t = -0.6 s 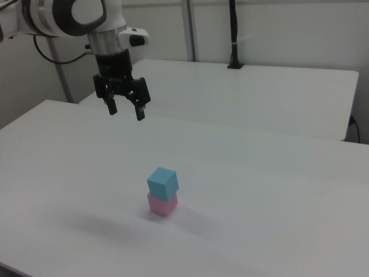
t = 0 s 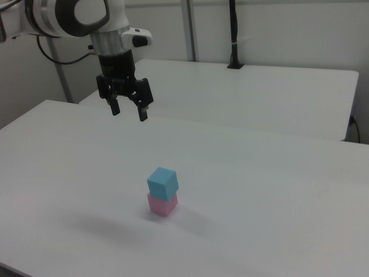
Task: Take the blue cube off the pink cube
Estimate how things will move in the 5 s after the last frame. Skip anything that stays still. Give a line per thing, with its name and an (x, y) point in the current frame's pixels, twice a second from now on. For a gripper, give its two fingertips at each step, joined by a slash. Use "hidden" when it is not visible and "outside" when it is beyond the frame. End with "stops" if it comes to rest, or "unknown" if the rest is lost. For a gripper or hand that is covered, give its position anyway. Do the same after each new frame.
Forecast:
blue cube: (163, 184) (163, 184) (163, 184) (163, 184) (163, 184) (163, 184) (148, 177) (122, 166) (97, 155) (86, 159) (82, 170)
gripper: (144, 120)/(119, 115) (144, 120)/(119, 114) (148, 120)/(123, 114) (148, 119)/(123, 114) (154, 118)/(129, 113) (180, 154)/(155, 151) (176, 185)/(151, 183) (168, 189)/(152, 187) (113, 157)/(98, 155) (82, 177)/(68, 176) (84, 185)/(64, 185)

